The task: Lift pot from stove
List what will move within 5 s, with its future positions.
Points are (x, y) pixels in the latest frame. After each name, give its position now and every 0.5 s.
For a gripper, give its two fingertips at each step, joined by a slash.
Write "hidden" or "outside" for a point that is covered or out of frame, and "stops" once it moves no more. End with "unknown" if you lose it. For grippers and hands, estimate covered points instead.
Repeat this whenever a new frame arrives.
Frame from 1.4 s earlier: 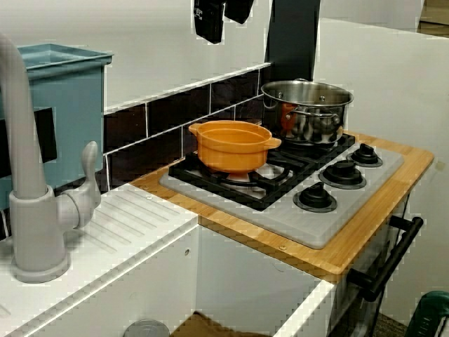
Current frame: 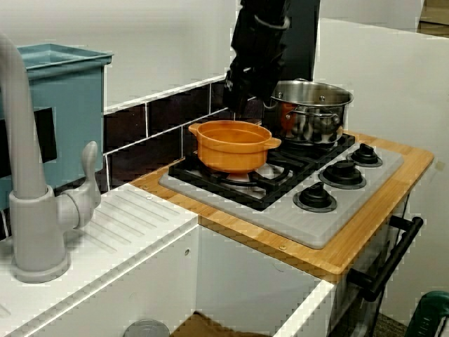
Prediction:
orange pot: (234, 146) (234, 146) (234, 146) (234, 146) (234, 146) (234, 146) (234, 146) (234, 146) (224, 146) (213, 145) (202, 132)
black robot gripper: (236, 111)/(267, 103) (230, 112)/(259, 103) (223, 113)/(252, 103) (223, 113)/(250, 102) (227, 114)/(250, 101) (229, 116)/(250, 102) (226, 122)/(245, 108) (223, 129)/(239, 115) (218, 135)/(231, 123) (213, 141)/(223, 132) (206, 131)/(214, 124)

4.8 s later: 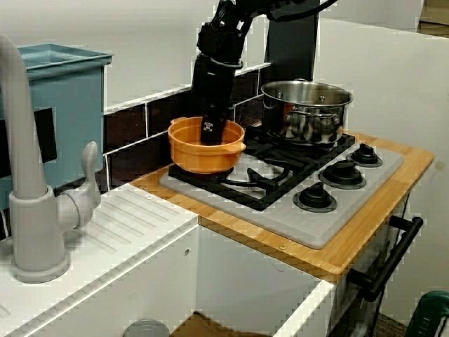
orange pot: (206, 145) (195, 112) (184, 79) (180, 62) (180, 56) (207, 44) (233, 32) (249, 29) (259, 26) (260, 23) (261, 22)
black robot gripper: (210, 145)/(218, 138) (200, 110)/(208, 102) (190, 74)/(198, 67) (190, 57)/(198, 51) (196, 52)/(204, 46) (225, 41)/(232, 35) (250, 29)/(257, 23) (268, 26)/(274, 21) (278, 24)/(284, 18) (279, 21)/(285, 16) (279, 20)/(286, 14)

